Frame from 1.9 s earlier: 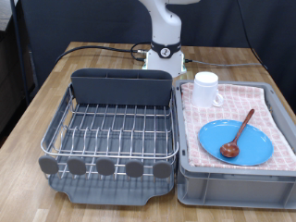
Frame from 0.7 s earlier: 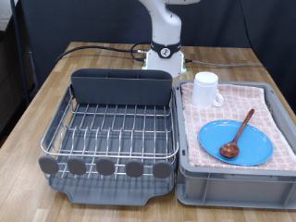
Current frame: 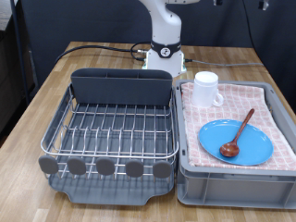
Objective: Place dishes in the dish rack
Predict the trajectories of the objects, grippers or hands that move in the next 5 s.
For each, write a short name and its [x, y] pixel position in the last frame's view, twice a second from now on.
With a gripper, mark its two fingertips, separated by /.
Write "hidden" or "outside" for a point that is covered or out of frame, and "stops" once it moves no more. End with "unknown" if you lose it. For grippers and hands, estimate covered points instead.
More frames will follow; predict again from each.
brown wooden spoon: [237, 136] [237, 136] [237, 136] [237, 136] [237, 136] [237, 136] [237, 136] [237, 136] [237, 136] [240, 131] [244, 124]
gripper: [220, 5]/[257, 9] [234, 28]/[273, 33] [236, 54]/[273, 59] [238, 63]/[274, 70] [248, 89]/[283, 97] [240, 110]/[273, 118] [232, 117]/[265, 126] [229, 122]/[260, 132] [229, 125]/[256, 133] [237, 129]/[246, 131] [246, 118]/[249, 119]

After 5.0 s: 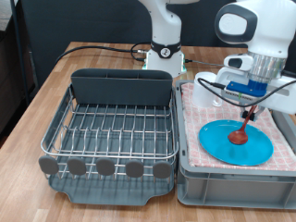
brown wooden spoon: [244, 124] [238, 102] [232, 81] [216, 72] [191, 58] [177, 50] [169, 50] [160, 50] [153, 51] [149, 56] [145, 63]
gripper: [246, 118]/[249, 119] [251, 90]/[254, 91] [240, 69]/[243, 70] [225, 66]/[228, 67] [203, 55]/[205, 56] [188, 49]/[189, 50] [178, 49]/[179, 50] [167, 48]/[167, 50] [161, 49]/[161, 51] [156, 53]/[156, 54] [153, 61]/[154, 62]

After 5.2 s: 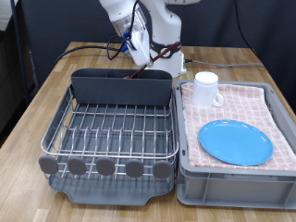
brown wooden spoon: [143, 67] [140, 75] stops
gripper: [152, 64]/[152, 65] [145, 70]/[145, 71] [143, 64]/[142, 74] [149, 45]/[147, 58] [166, 28]/[169, 40] [190, 21]/[201, 31] [199, 36]/[219, 46] [215, 43]/[241, 53] [221, 45]/[248, 56] [219, 76]/[249, 83] [213, 90]/[242, 96]

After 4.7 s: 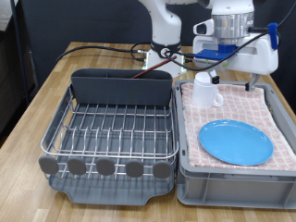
blue plate: [236, 142] [236, 142] [236, 142] [236, 142] [236, 142] [236, 142] [237, 143] [246, 145] [250, 145] [251, 143] [248, 132]
gripper: [217, 84]/[246, 90] [211, 93]/[239, 99] [206, 102]/[234, 107] [203, 113]/[230, 117] [202, 121]/[229, 124] [206, 126]/[234, 129] [208, 129]/[236, 132] [213, 131]/[232, 134] [220, 132]/[224, 133] [222, 125]/[225, 126] [224, 107]/[225, 107]

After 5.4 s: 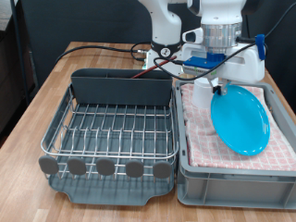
blue plate: [240, 120] [226, 98] [216, 80] [185, 75] [147, 71] [130, 70] [118, 70] [106, 69] [98, 75] [91, 81] [81, 93]
gripper: [218, 93]/[219, 93] [209, 69]/[210, 69] [199, 49]/[200, 49] [175, 48]/[176, 48] [128, 44]/[129, 44] [120, 44]/[121, 44] [102, 45]/[103, 45] [92, 40]/[93, 41] [89, 42]/[90, 43] [79, 54]/[80, 55] [71, 66]/[72, 66]

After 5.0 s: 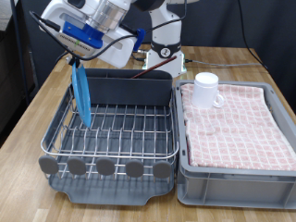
blue plate: [81, 93] [80, 102] [84, 109] [88, 117] [82, 119] stops
gripper: [71, 66]/[72, 66] [71, 76]/[72, 76] [74, 85]/[75, 86] [80, 93]/[81, 94] [72, 90]/[91, 96] [62, 71]/[97, 80] [63, 40]/[101, 47] [70, 28]/[108, 34] [113, 41]/[149, 44] [157, 54]/[189, 53] [178, 55]/[207, 54]

